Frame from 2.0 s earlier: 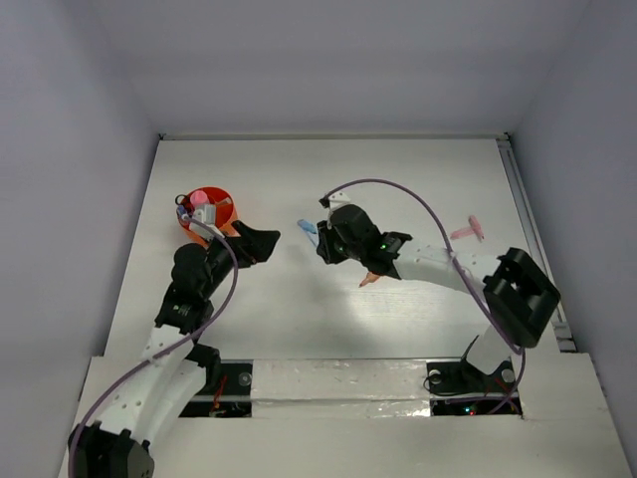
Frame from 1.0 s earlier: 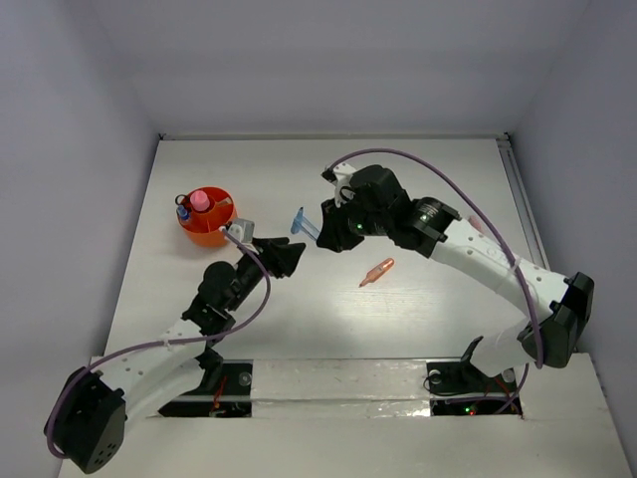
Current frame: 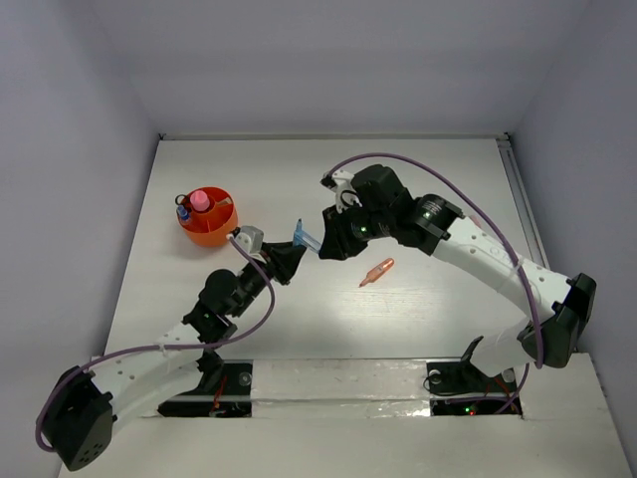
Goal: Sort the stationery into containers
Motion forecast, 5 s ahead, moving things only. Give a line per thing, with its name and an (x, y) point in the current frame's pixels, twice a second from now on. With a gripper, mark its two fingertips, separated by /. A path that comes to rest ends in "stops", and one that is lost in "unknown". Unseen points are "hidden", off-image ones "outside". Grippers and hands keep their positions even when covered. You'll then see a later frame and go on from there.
blue swivel-cover pen: (306, 238) (304, 237) (304, 238) (302, 238) (300, 236) (302, 238) (301, 239) (293, 238) (302, 246) (316, 255) (314, 253)
robot's left gripper: (300, 241)/(304, 244) (298, 242)/(303, 244) (301, 247)/(305, 249) (302, 253)/(306, 256) (300, 249)/(303, 251) (302, 245)/(306, 247) (300, 250)/(304, 252) (295, 253)/(299, 255) (240, 235)/(270, 241) (216, 233)/(251, 236) (218, 233)/(255, 238)
robot's right gripper: (321, 254)/(324, 251) (321, 248)/(325, 245) (320, 222)/(324, 219) (304, 210)/(308, 208) (300, 217)/(304, 215) (303, 223)/(307, 221) (305, 233)/(309, 231) (294, 233)/(298, 232) (259, 194)/(259, 194) (291, 246)/(300, 243) (308, 256)/(327, 251)

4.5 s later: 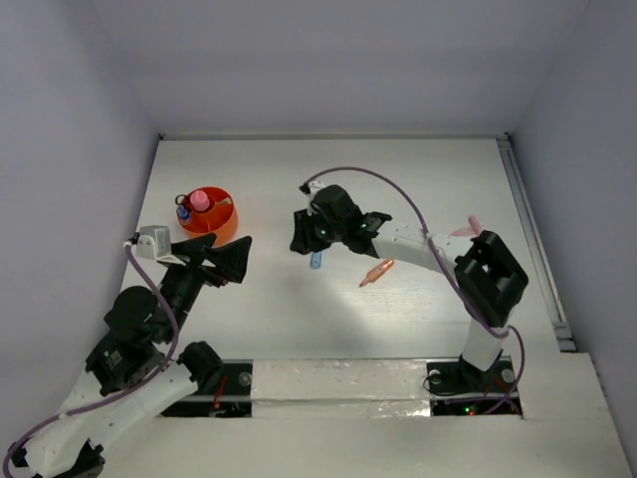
blue swivel-cover pen: (317, 256) (313, 252) (308, 248) (270, 240) (262, 240) (262, 240) (262, 241) (255, 232) (219, 205) (212, 207) (215, 217)
robot's left gripper: (216, 233)/(251, 236) (218, 233)/(255, 238) (214, 232)/(251, 236) (200, 228)/(239, 230) (204, 226)/(241, 230) stops
robot's right gripper: (291, 246)/(300, 243) (308, 256)/(327, 250) (310, 240)/(310, 240) (296, 224)/(296, 224) (269, 238)/(283, 224) (257, 244)/(265, 231) (253, 241)/(254, 239) (259, 239)/(262, 235) (211, 194)/(214, 191) stops

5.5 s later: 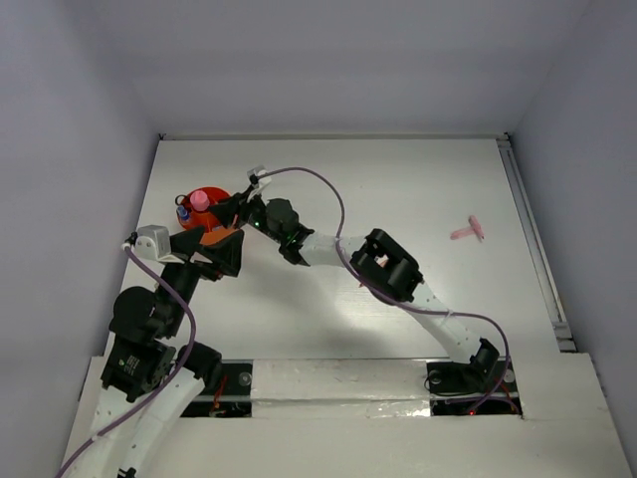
orange swivel-cover pen: (377, 272) (377, 272) (377, 272) (376, 271) (375, 271) (374, 270) (371, 273) (369, 274) (368, 276) (365, 265) (339, 227)
robot's left gripper: (205, 224)/(242, 229) (216, 222)/(253, 229) (271, 238)/(286, 243) (276, 239)/(291, 245) (276, 240)/(292, 245) (277, 240)/(292, 245) (277, 240)/(292, 246) (276, 240)/(292, 245) (276, 239)/(291, 245) (276, 239)/(291, 245) (297, 252)/(313, 257)
robot's right gripper: (209, 206)/(218, 201) (257, 209)/(259, 208) (382, 253)/(404, 256) (375, 267)/(396, 270) (374, 256)/(388, 258) (367, 254)/(382, 254) (360, 256)/(377, 255) (351, 260)/(370, 257) (359, 261)/(368, 260) (359, 250)/(364, 249) (331, 203)/(336, 202)

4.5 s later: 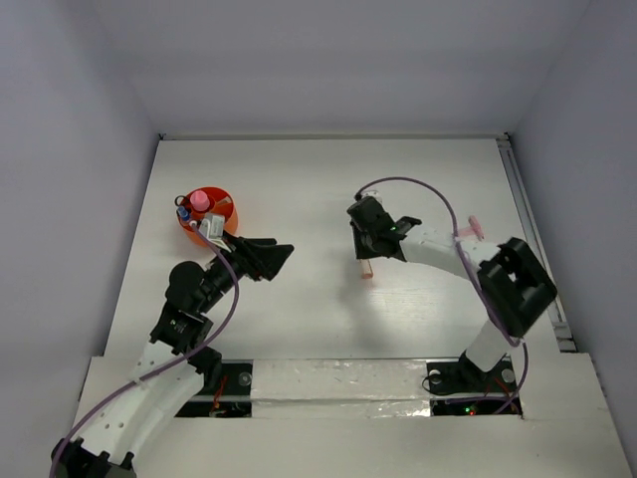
orange swivel-cover pen: (365, 265) (339, 227) (334, 231) (329, 228) (329, 229) (329, 228) (329, 220) (325, 216) (325, 221) (325, 229) (323, 233)
robot's left gripper: (276, 240)/(291, 245) (297, 252)/(313, 257) (300, 239)/(318, 251) (314, 234)/(331, 249) (326, 240)/(335, 248) (328, 242)/(332, 245) (329, 238)/(332, 240) (325, 230)/(329, 231) (325, 232)/(329, 233) (320, 241)/(324, 243) (318, 242)/(322, 244)
robot's right gripper: (359, 250)/(364, 249) (331, 203)/(336, 202) (324, 203)/(328, 202) (319, 203)/(323, 202) (318, 203)/(322, 202) (319, 200)/(323, 199) (324, 196)/(328, 194) (320, 199)/(324, 198) (322, 209)/(326, 207) (323, 225)/(327, 224) (321, 227)/(325, 227)

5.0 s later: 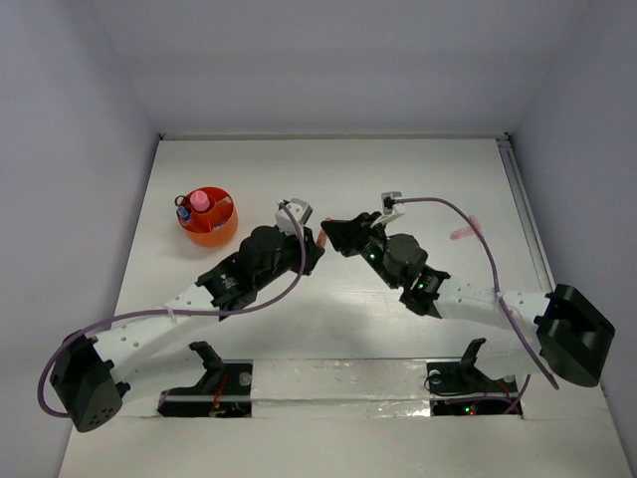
orange swivel-cover pen: (323, 234) (313, 223) (288, 204) (238, 199) (218, 198) (221, 206) stops
robot's left gripper: (318, 243)/(322, 245) (311, 234)/(317, 237) (262, 218)/(292, 228) (205, 225)/(244, 227) (201, 226)/(241, 228) (201, 223)/(241, 226) (204, 222)/(244, 227) (209, 224)/(248, 234) stops
robot's right gripper: (320, 228)/(324, 228) (308, 214)/(312, 214) (286, 184)/(290, 184) (234, 184)/(237, 183) (210, 181)/(213, 180) (212, 195)/(224, 190) (275, 174)/(280, 173) (463, 219)/(474, 227) (454, 226)/(475, 240) (453, 228)/(465, 235) (460, 236)/(462, 237)

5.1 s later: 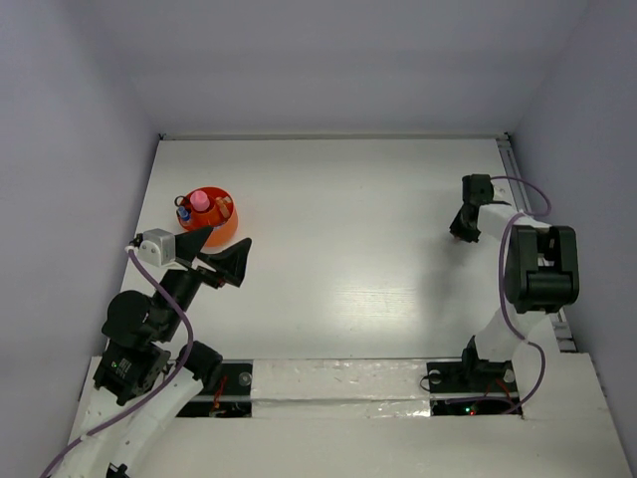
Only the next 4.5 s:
pink swivel-cover pen: hidden (386, 204) (355, 235) (346, 244) (345, 245) (344, 245) (340, 243) (329, 237) (323, 234) (322, 232)
robot's left gripper: (212, 225)/(250, 237) (239, 223)/(274, 235) (286, 242)/(300, 247) (319, 228)/(333, 244) (332, 230)/(346, 246) (333, 236)/(338, 241) (325, 227)/(328, 230) (308, 230)/(310, 231) (303, 229)/(305, 231) (304, 227)/(306, 228)
robot's right gripper: (460, 236)/(462, 237) (398, 225)/(400, 225) (364, 255)/(365, 255) (356, 264)/(357, 264) (355, 267)/(356, 267) (355, 267)/(356, 267) (359, 251)/(360, 250) (351, 236)/(351, 235) (345, 239)/(345, 238) (344, 239)/(344, 238)

